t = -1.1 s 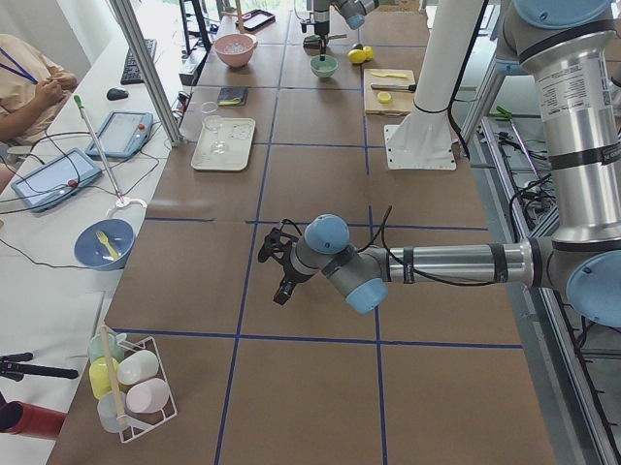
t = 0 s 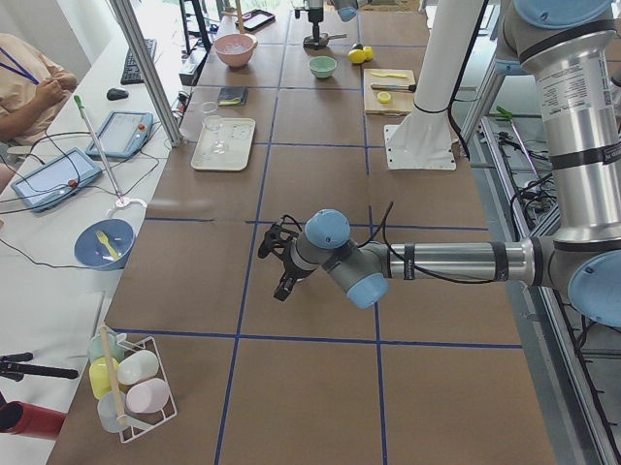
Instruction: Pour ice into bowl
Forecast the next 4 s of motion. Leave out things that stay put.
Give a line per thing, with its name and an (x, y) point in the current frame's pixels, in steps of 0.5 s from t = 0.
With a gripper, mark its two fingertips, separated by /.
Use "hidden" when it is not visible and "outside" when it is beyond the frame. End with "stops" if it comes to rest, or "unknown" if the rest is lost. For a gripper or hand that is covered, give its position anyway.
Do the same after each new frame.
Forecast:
robot's left gripper: (278, 293)/(292, 266) (265, 294)/(278, 266) (258, 312)/(272, 279) (274, 333)/(285, 298) (274, 353)/(286, 317) (275, 337)/(286, 302) (289, 347)/(296, 311) (295, 351)/(302, 315) (296, 351)/(303, 315)
robot's right gripper: (317, 54)/(316, 49) (307, 32)/(307, 26) (306, 14)/(305, 7) (306, 14)/(305, 6) (307, 18)/(306, 11) stops

